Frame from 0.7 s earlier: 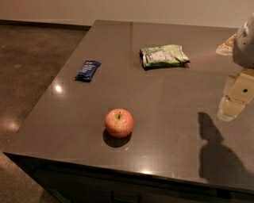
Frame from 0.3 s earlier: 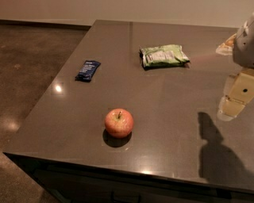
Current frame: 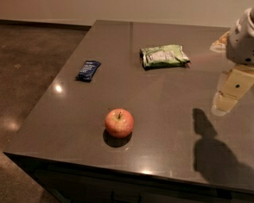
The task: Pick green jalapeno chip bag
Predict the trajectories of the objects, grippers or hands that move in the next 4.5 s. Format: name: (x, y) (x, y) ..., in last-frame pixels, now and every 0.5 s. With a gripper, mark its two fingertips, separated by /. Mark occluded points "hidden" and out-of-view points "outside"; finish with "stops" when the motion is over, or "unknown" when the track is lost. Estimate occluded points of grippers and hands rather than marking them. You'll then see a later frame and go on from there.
green jalapeno chip bag: (164, 57) (164, 57) (164, 57) (164, 57) (164, 57) (164, 57) (165, 55) (165, 53) (164, 49) (158, 40)
robot gripper: (217, 113)/(212, 49) (194, 96)/(195, 43) (176, 83)/(181, 38) (166, 76)/(175, 40) (158, 71)/(167, 42) (156, 69)/(164, 44) (157, 63)/(161, 47) (158, 54)/(160, 49) (159, 46)/(160, 43) (154, 35)/(155, 32)

